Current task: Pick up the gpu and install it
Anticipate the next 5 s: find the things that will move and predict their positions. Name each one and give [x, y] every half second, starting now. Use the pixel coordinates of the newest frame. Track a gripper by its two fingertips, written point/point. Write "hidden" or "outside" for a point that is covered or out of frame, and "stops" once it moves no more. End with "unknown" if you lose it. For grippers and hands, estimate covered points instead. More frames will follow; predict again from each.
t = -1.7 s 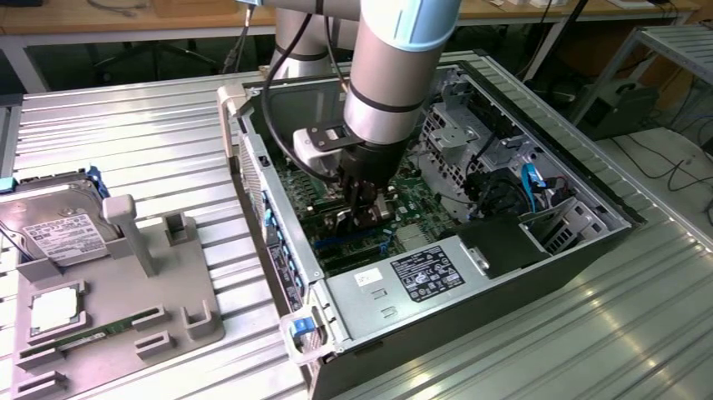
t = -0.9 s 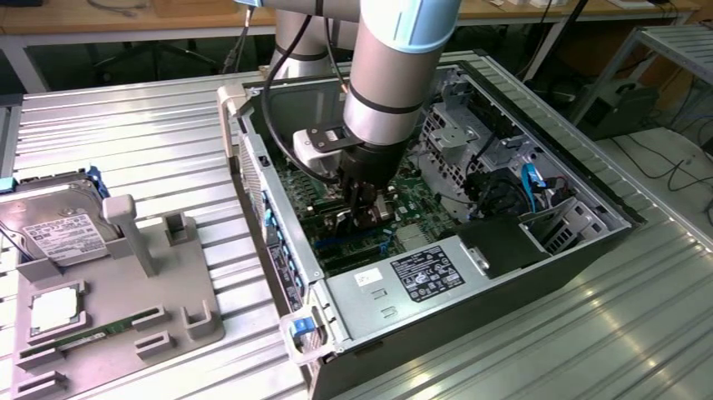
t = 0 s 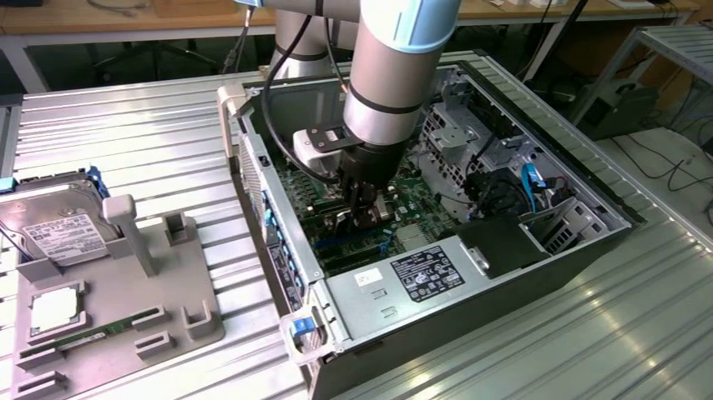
gripper: [349, 217]/[354, 227] [349, 218]/[354, 227] [349, 218]/[354, 227] [348, 219]/[353, 228] [348, 220]/[352, 230] [348, 220]/[352, 230] [349, 205]/[358, 222] [350, 199]/[359, 216] [351, 195]/[360, 212] [352, 196]/[359, 211] [355, 202]/[356, 205]

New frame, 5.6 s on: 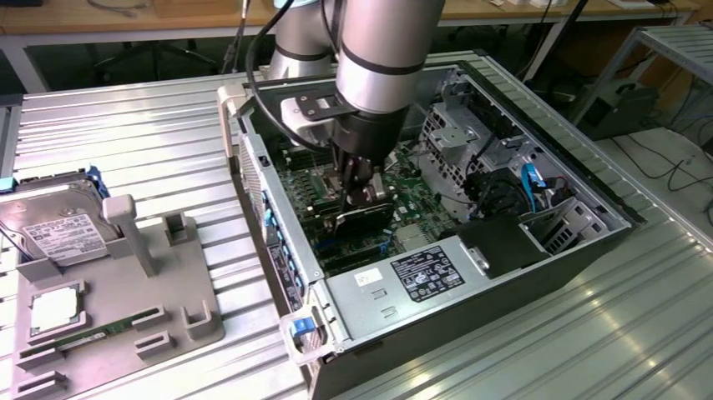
gripper: [348, 206]/[348, 206] [340, 207]/[340, 208] [334, 209]/[334, 209] [327, 211]/[327, 211] [321, 212]/[321, 212] [321, 212]/[321, 212] [321, 212]/[321, 212] [319, 213]/[319, 213] stops

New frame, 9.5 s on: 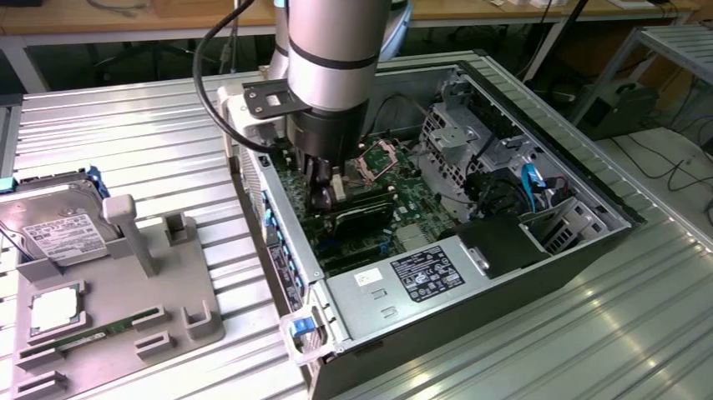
gripper: [315, 207]/[315, 208] [314, 207]/[314, 207] [319, 205]/[319, 205] [328, 202]/[329, 202] [332, 201]/[333, 201] [332, 201]/[333, 201] [332, 201]/[333, 201] [333, 200]/[333, 200] [333, 198]/[333, 198] [331, 198]/[331, 198] [327, 199]/[327, 199]

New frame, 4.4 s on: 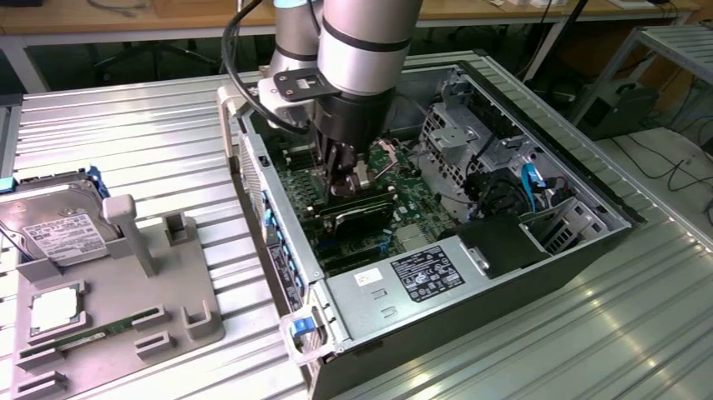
gripper: [332, 198]/[332, 198] [327, 199]/[327, 199] [327, 199]/[327, 199] [325, 199]/[325, 200] [319, 201]/[319, 201] [312, 203]/[312, 203] [309, 202]/[309, 203] [307, 200]/[307, 201] [303, 202]/[303, 202] [295, 204]/[295, 204] [294, 207]/[294, 207]

